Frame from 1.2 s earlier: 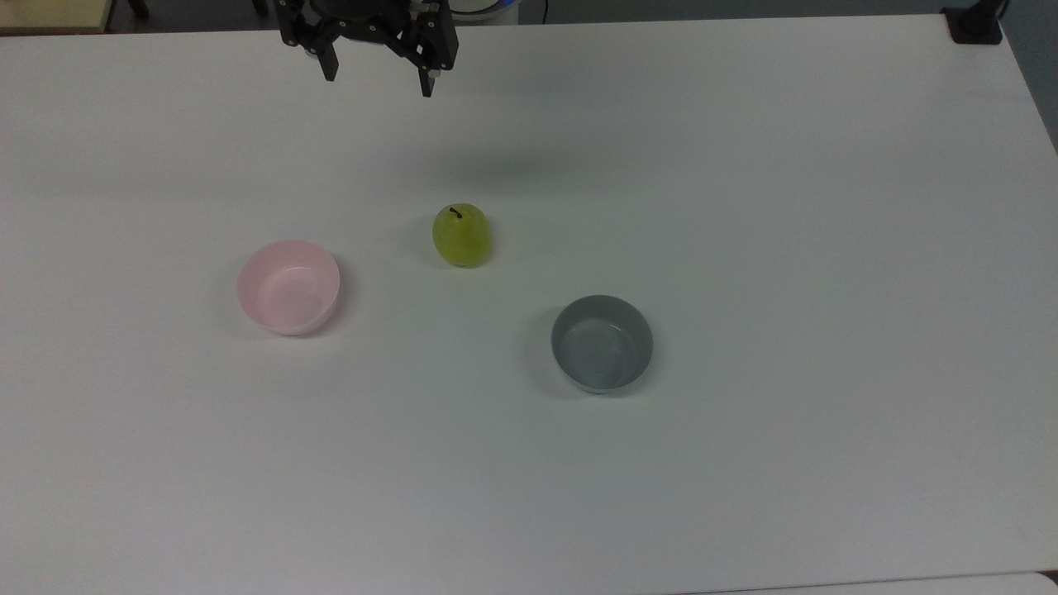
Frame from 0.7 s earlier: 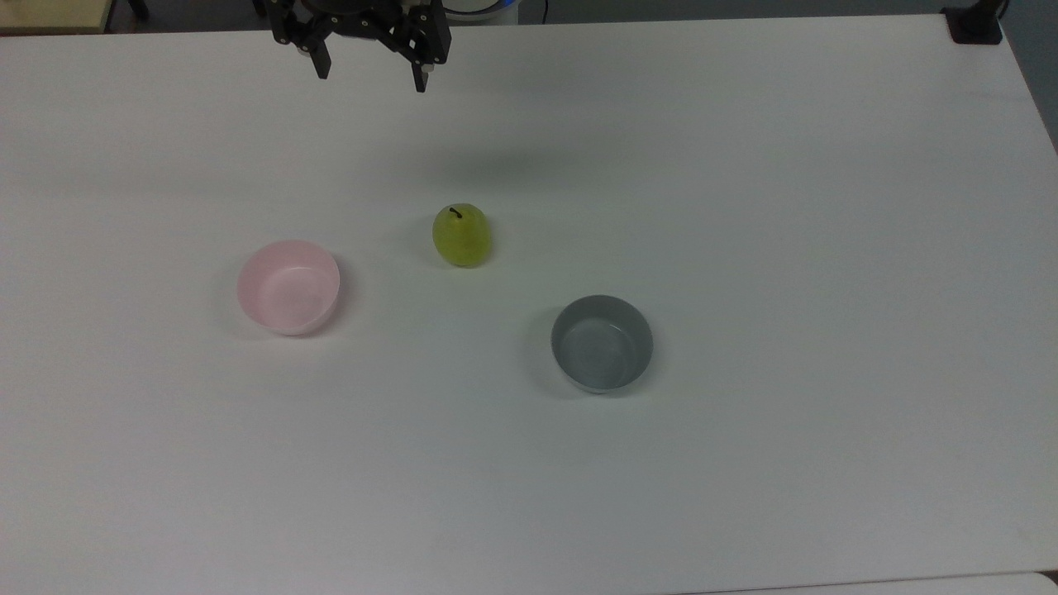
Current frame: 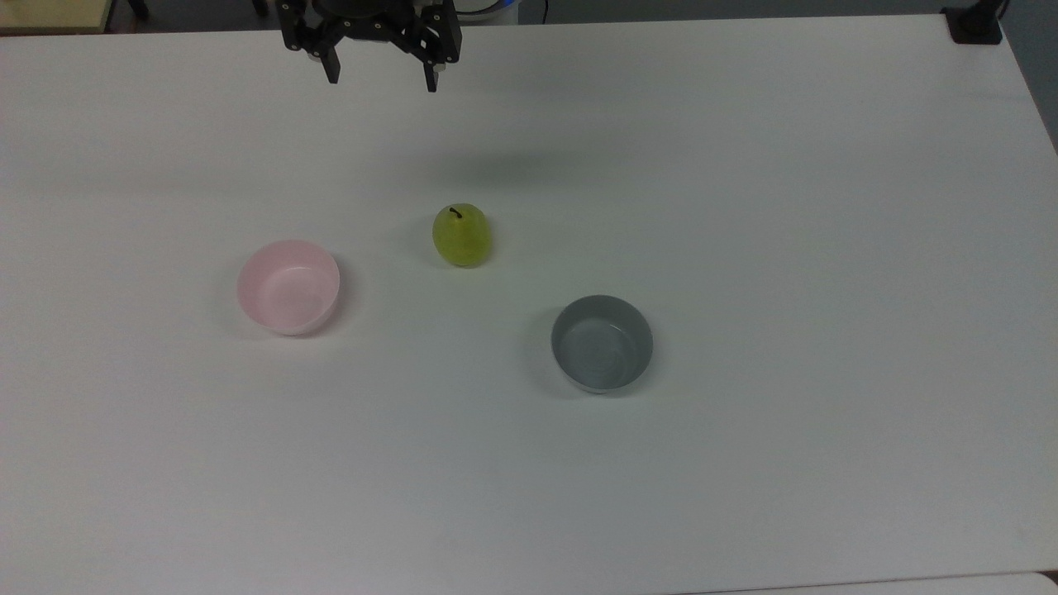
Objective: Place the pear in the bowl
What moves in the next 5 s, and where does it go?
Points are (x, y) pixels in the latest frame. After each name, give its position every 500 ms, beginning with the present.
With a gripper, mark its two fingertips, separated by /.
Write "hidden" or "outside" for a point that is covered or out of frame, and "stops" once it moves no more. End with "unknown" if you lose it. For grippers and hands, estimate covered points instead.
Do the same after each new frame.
green pear: (463, 235) (463, 235) (463, 235) (463, 235) (464, 236) (465, 238) (456, 206) (399, 165) (312, 145) (257, 212) (272, 261)
gripper: (339, 78)/(427, 84) (382, 115)/(467, 113) (409, 173)/(486, 165) (429, 218)/(499, 208) (432, 239)/(499, 228) (439, 241)/(490, 232) (432, 235)/(485, 227) (393, 135)/(457, 128) (263, 138)/(331, 136) (232, 223)/(296, 223) (243, 258)/(304, 257)

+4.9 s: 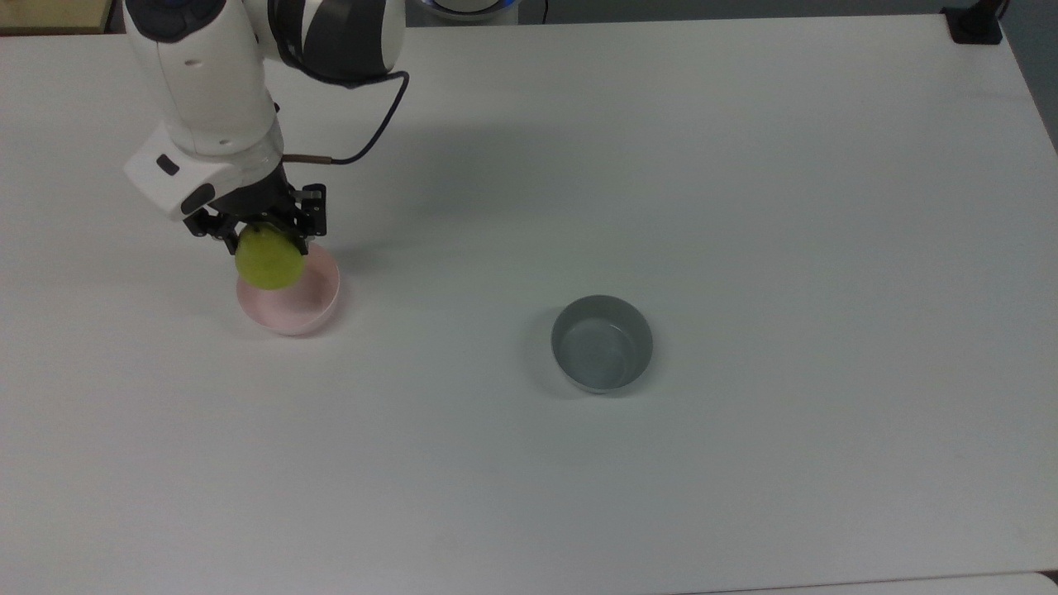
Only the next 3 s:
green pear: (269, 255) (278, 278) (285, 286) stops
gripper: (239, 251)/(300, 250) (251, 280)/(309, 279) (250, 282)/(314, 279) (234, 275)/(312, 272) (208, 226)/(294, 234) (273, 137)/(365, 140) (370, 72)/(461, 74)

